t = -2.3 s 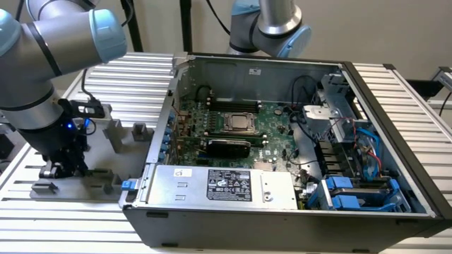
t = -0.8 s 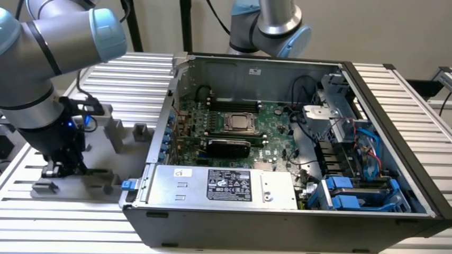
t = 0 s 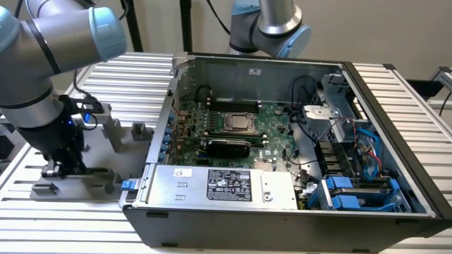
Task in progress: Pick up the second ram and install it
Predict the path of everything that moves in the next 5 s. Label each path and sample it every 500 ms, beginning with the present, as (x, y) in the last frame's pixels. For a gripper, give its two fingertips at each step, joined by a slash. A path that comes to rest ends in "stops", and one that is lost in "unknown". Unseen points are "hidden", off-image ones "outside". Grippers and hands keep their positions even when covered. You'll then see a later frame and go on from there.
green RAM stick: (75, 171) (73, 168) (70, 163) (67, 156) (65, 149) (64, 142) (63, 133) (62, 125) (63, 117) (71, 107) (80, 97)
gripper: (81, 172)/(80, 173) (79, 169)/(78, 170) (75, 163)/(74, 164) (72, 157)/(71, 158) (70, 150)/(69, 151) (68, 142)/(67, 144) (67, 134)/(66, 136) (67, 126)/(66, 127) (71, 117)/(70, 118) (79, 107)/(78, 108) (88, 96)/(88, 98)

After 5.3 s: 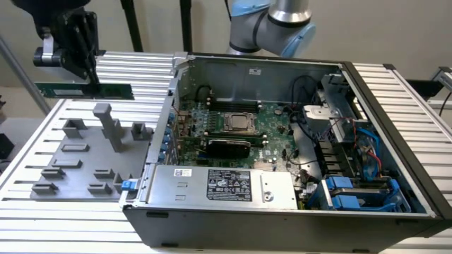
green RAM stick: (85, 91) (99, 87) (113, 85) (125, 81) (138, 76) (153, 74) (170, 75) (185, 76) (198, 77) (210, 78) (218, 78)
gripper: (95, 91)/(94, 92) (109, 87)/(108, 89) (123, 85)/(122, 87) (135, 80)/(135, 82) (147, 76)/(146, 78) (161, 74)/(161, 75) (175, 75)/(175, 76) (189, 76)/(189, 77) (202, 77)/(202, 78) (215, 78)/(215, 79) (224, 78)/(225, 79)

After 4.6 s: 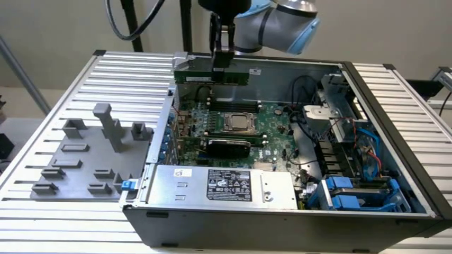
green RAM stick: (212, 78) (220, 78) (226, 78) (231, 78) (235, 80) (238, 84) (241, 86) (244, 87) stops
gripper: (217, 78)/(217, 79) (226, 77)/(226, 79) (230, 77)/(230, 78) (235, 77)/(235, 78) (239, 79)/(239, 81) (241, 83)/(241, 84) (245, 86)/(245, 87) (248, 86)/(248, 87) stops

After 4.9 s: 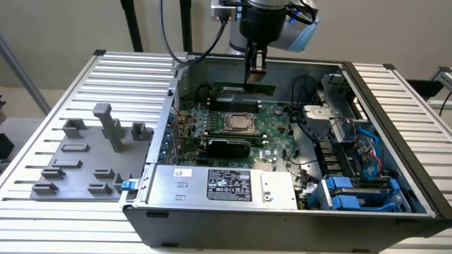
green RAM stick: (244, 88) (244, 89) (242, 90) (238, 93) (236, 97) (235, 100) (235, 103) (235, 107) (234, 109) (234, 112) (235, 116)
gripper: (248, 88)/(248, 89) (248, 88)/(248, 89) (245, 90)/(246, 91) (241, 93)/(241, 94) (240, 96)/(240, 97) (239, 99)/(240, 101) (239, 102)/(239, 104) (239, 105)/(239, 106) (238, 108)/(238, 109) (238, 111)/(238, 112) (239, 114)/(239, 116)

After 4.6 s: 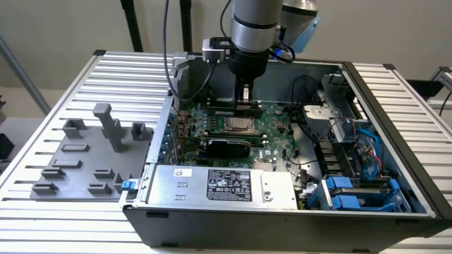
green RAM stick: (234, 113) (235, 117) (236, 121) (236, 124) (236, 128) (237, 129) stops
gripper: (238, 112)/(238, 113) (240, 115)/(240, 117) (240, 121)/(240, 122) (240, 124)/(240, 126) (240, 127)/(240, 128) (240, 128)/(240, 129) stops

